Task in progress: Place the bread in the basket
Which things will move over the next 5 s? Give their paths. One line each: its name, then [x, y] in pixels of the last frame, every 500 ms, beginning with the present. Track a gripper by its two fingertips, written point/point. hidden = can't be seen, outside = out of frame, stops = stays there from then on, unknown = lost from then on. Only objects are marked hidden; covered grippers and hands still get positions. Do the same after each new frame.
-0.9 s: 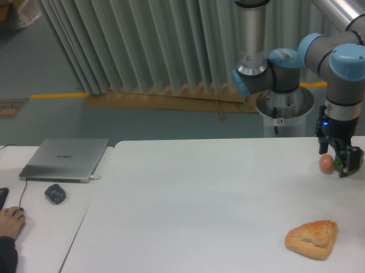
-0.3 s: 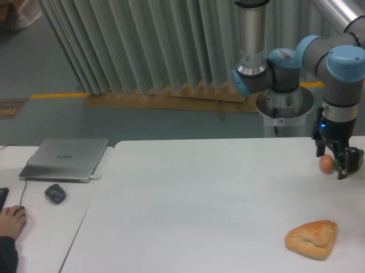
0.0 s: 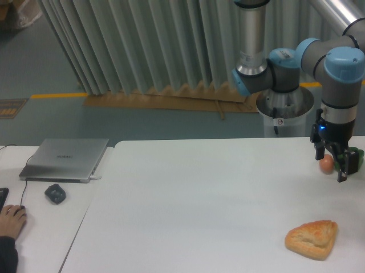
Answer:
triangular golden bread: [313, 239] [313, 239] [313, 239] [313, 239] [313, 239] [313, 239] [313, 239] [312, 240] [316, 233] [330, 209] [344, 186]
gripper: [342, 179]/[321, 159] [339, 190]/[316, 171] [338, 203]/[315, 184] [313, 216]/[294, 195] [318, 218]/[298, 197] [323, 226]/[302, 204] [328, 234]/[307, 211] [331, 242]/[309, 218] [329, 239]/[317, 226] [324, 224]/[317, 217] [345, 188]/[338, 180]

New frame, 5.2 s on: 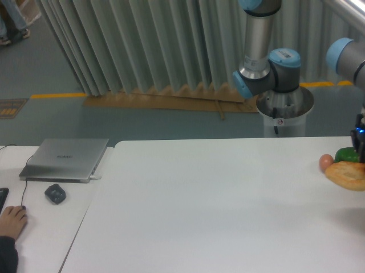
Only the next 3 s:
triangular golden bread: [351, 175] [364, 173] hidden hidden hidden hidden hidden
gripper: outside/[360, 168] outside outside outside outside outside outside

